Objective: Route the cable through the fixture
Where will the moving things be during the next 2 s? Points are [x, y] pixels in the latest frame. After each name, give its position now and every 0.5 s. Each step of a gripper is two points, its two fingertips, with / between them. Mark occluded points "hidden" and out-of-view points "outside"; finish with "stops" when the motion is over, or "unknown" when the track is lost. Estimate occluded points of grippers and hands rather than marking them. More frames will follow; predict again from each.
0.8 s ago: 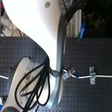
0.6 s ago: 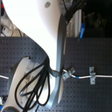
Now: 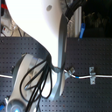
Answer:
robot gripper: [34, 83]/[33, 85] [32, 79]/[31, 81] [29, 79]/[28, 81] [25, 79]/[25, 81] [23, 79]/[23, 81]

